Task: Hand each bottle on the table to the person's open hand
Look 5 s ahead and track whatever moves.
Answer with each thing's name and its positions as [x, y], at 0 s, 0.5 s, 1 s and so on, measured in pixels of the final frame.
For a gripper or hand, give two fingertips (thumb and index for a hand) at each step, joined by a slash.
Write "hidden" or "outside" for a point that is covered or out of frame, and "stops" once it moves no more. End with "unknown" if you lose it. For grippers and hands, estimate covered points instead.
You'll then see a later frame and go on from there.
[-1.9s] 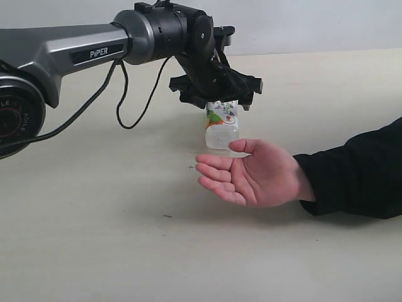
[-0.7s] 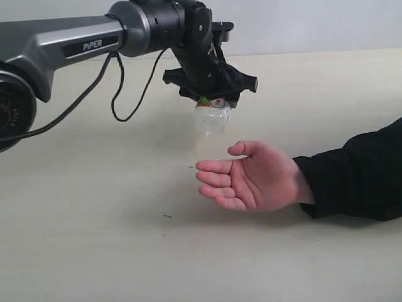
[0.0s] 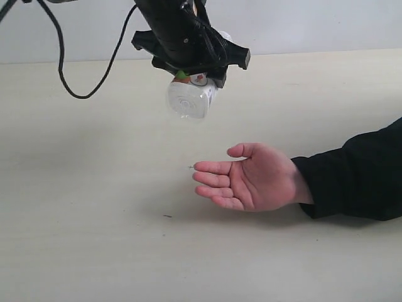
clear plastic bottle with fruit label: [200, 79] [218, 94] [235, 109] [250, 126] [248, 135] [245, 143] [258, 142] [274, 137] hidden hidden hidden
person's hand: [228, 152]/[195, 166] [229, 148]/[194, 161] [231, 142]/[195, 153] [233, 133]/[198, 141] [237, 129]/[204, 142] [240, 131]/[205, 146] [256, 128]/[218, 140] [274, 122]/[235, 132] outside outside outside
robot's left gripper: [188, 75]/[225, 84] [185, 80]/[226, 80] [242, 102]/[288, 97] [243, 131]/[286, 125] [236, 139]/[279, 134] [234, 150]/[275, 147] [228, 150]/[280, 148] [218, 123]/[284, 131] [209, 111]/[211, 112] [50, 155]/[51, 157] [26, 212]/[26, 215]

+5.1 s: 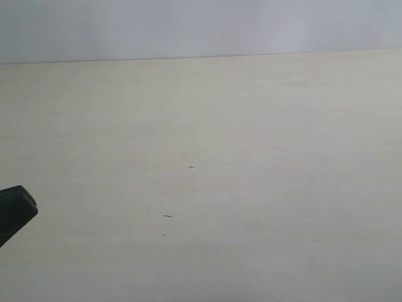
robot's left gripper: [26, 213]/[26, 215] [0, 190]/[1, 192] outside outside outside outside outside outside stops

